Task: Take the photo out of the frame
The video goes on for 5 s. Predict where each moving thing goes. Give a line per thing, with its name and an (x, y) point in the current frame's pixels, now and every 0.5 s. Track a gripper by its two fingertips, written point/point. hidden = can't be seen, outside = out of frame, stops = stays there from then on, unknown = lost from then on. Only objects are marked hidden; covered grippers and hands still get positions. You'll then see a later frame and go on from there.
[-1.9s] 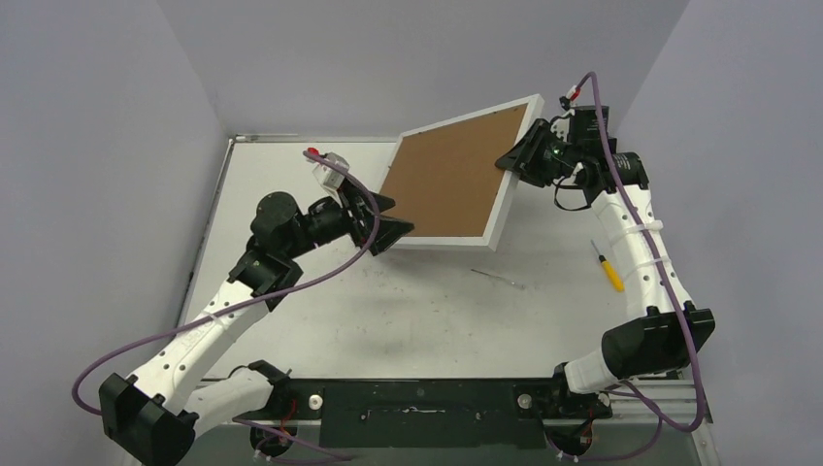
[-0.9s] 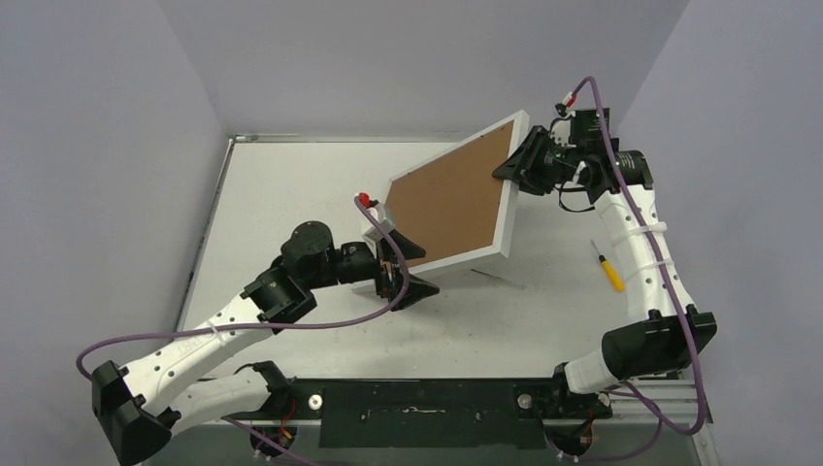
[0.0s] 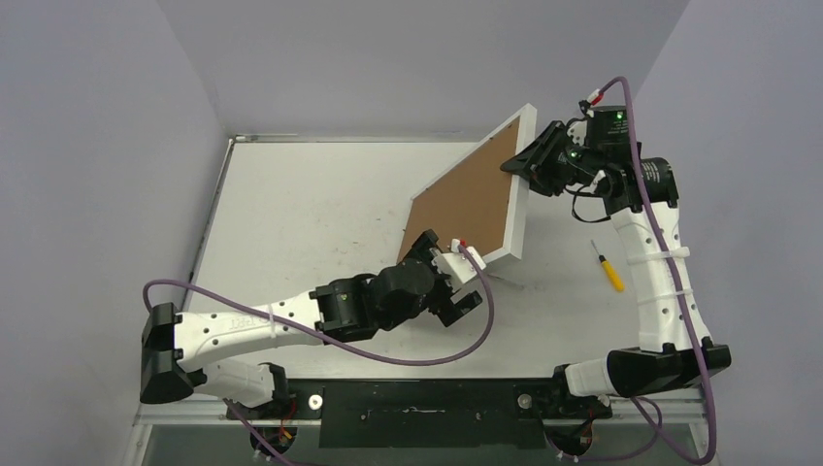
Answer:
white picture frame: (462, 214) (464, 213) (459, 208) (429, 196) (419, 201) (412, 207) (387, 192) (386, 216) (387, 242) stops
sunset photo: hidden hidden hidden hidden hidden (411, 213) (388, 194) (386, 217) (387, 242) stops
cream mat board: hidden hidden hidden hidden hidden (411, 212) (388, 194) (386, 217) (387, 242) stops
robot's left gripper: (441, 252)/(470, 292) (443, 258)/(466, 282) (440, 258)/(450, 268) (408, 247)/(419, 255) (391, 254)/(402, 262) (384, 256)/(394, 265) (353, 225)/(362, 227) (340, 248)/(346, 243) (318, 278)/(340, 256) (287, 257)/(318, 235) (276, 229)/(311, 212)
robot's right gripper: (504, 167)/(513, 175) (506, 162)/(514, 172) (503, 145)/(514, 162) (499, 126)/(523, 153) (474, 170)/(500, 166) (455, 183)/(473, 166) (449, 174)/(461, 161) (448, 186)/(469, 187) (468, 209)/(499, 217) (456, 241)/(480, 249) (447, 270)/(468, 277)

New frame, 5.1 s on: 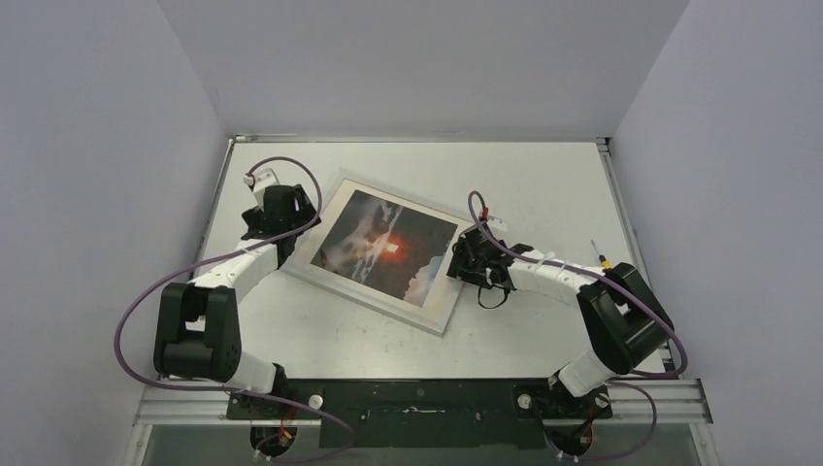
white picture frame: (387, 248) (391, 245) (393, 245) (398, 245) (404, 246) stops
sunset photo: (387, 247) (391, 244) (393, 243) (398, 244) (404, 245) (408, 246) stops
cream mat board: (387, 247) (391, 244) (393, 243) (398, 244) (404, 245) (408, 246) stops
robot's left gripper: (275, 231)/(309, 214) (287, 244)/(320, 229) (298, 244)/(322, 233) (311, 273)/(333, 257) (307, 275)/(335, 263) (313, 268)/(333, 262) (321, 258)/(323, 257) (313, 259)/(321, 258) (310, 271)/(335, 265) (318, 269)/(336, 264) (326, 266)/(332, 264)
robot's right gripper: (451, 272)/(471, 279) (475, 246)/(483, 249) (473, 226)/(496, 232) (470, 235)/(501, 239) (446, 241)/(476, 238) (435, 238)/(464, 234) (427, 245)/(454, 241) (403, 246)/(427, 240) (464, 238)/(493, 240) (480, 260)/(505, 263) (482, 260)/(503, 264)

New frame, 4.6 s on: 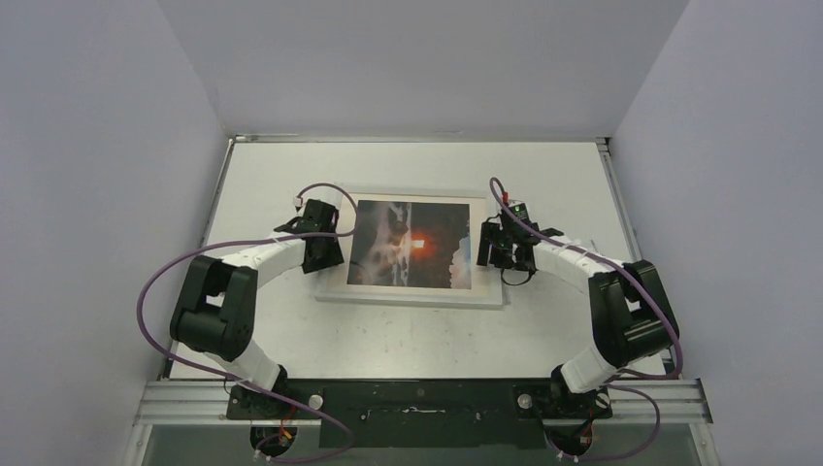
white picture frame: (409, 246) (410, 244) (411, 242) (411, 241) (410, 242) (407, 243) (404, 242) (396, 235) (388, 233) (385, 233) (374, 240)
robot's left gripper: (319, 268)/(334, 263) (326, 266)/(332, 264) (322, 267)/(330, 265) (321, 264)/(328, 262) (331, 247)/(333, 247) (314, 260)/(341, 251) (361, 247)/(385, 243) (412, 237)/(416, 236) (406, 253)/(411, 251) (374, 238)/(394, 236) (367, 264)/(391, 267)
robot's right gripper: (480, 262)/(505, 265) (482, 260)/(503, 264) (480, 260)/(502, 264) (477, 258)/(501, 263) (469, 262)/(500, 262) (484, 260)/(494, 260) (485, 261)/(495, 261) (473, 245)/(483, 245) (465, 237)/(475, 236) (461, 236)/(472, 235) (451, 252)/(461, 253)

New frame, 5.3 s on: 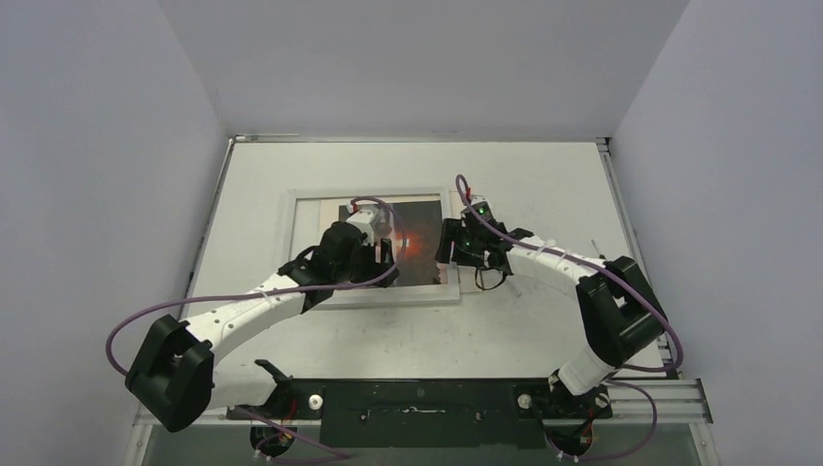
white picture frame: (370, 246) (370, 246) (370, 246) (368, 246) (356, 245) (352, 244) stops
cream mat board: (397, 243) (397, 243) (397, 243) (395, 243) (388, 243) (384, 243) (383, 243) (382, 243) (379, 243) stops
robot's left gripper: (374, 267)/(397, 272) (412, 265)/(434, 278) stops
robot's right gripper: (439, 257)/(462, 259) (468, 266)/(489, 273) (469, 287)/(484, 294) (462, 286)/(473, 293) (452, 289)/(463, 295) (447, 282)/(463, 289) (456, 286)/(472, 294) (450, 284)/(464, 292) (449, 284)/(461, 292) (440, 288)/(452, 295) (449, 281)/(457, 286)

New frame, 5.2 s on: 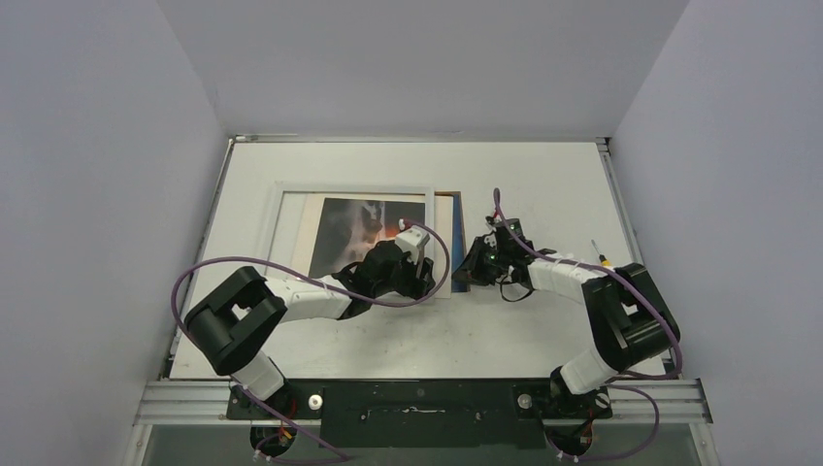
robot's left gripper: (414, 270)/(434, 282) (420, 270)/(441, 281) (431, 270)/(449, 281) (430, 273)/(449, 284) (427, 273)/(446, 284) (427, 272)/(446, 284) (421, 272)/(441, 283) (416, 267)/(437, 278) (409, 264)/(431, 274) (409, 264)/(431, 274) (417, 238)/(440, 247)
robot's right gripper: (453, 276)/(456, 278) (452, 270)/(455, 271) (444, 269)/(447, 270) (451, 270)/(461, 274) (457, 280)/(474, 286) (453, 282)/(467, 289) (450, 281)/(466, 290) (449, 286)/(466, 298) (444, 276)/(457, 291) (440, 259)/(454, 272) (473, 243)/(486, 249)

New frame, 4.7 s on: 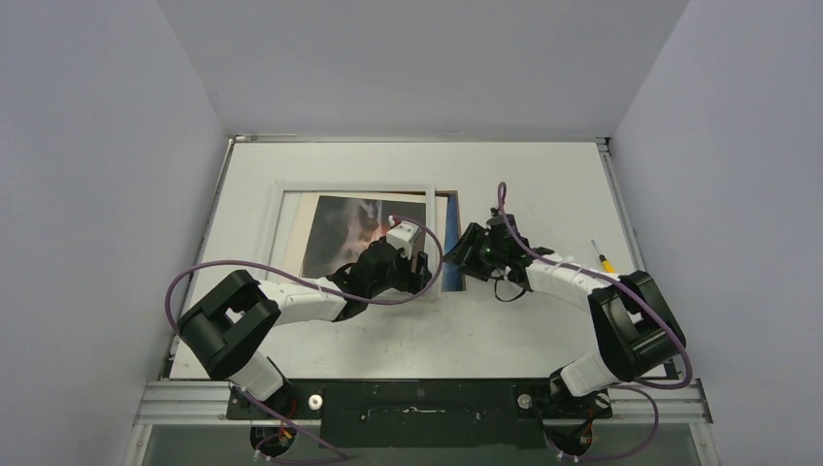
white picture frame: (350, 242) (350, 242) (350, 242) (343, 242) (327, 243) (320, 245) stops
cream mat board: (364, 246) (364, 246) (364, 246) (359, 245) (347, 245) (342, 245) stops
robot's left gripper: (408, 263)/(430, 273) (435, 207)/(460, 215) (426, 233)/(452, 242) (413, 240)/(438, 250) (383, 256)/(410, 264) (412, 228)/(440, 236) (432, 226)/(459, 234) (435, 235)/(451, 240) (422, 251)/(433, 254) (419, 278)/(433, 282) (413, 293)/(428, 295)
robot's right gripper: (445, 259)/(460, 268) (478, 248)/(489, 253) (480, 265)/(488, 268) (468, 276)/(479, 278) (462, 274)/(477, 276) (484, 253)/(499, 257) (485, 253)/(500, 257) (486, 254)/(503, 258) (483, 247)/(499, 253) (460, 193)/(470, 197) (440, 189)/(449, 190)

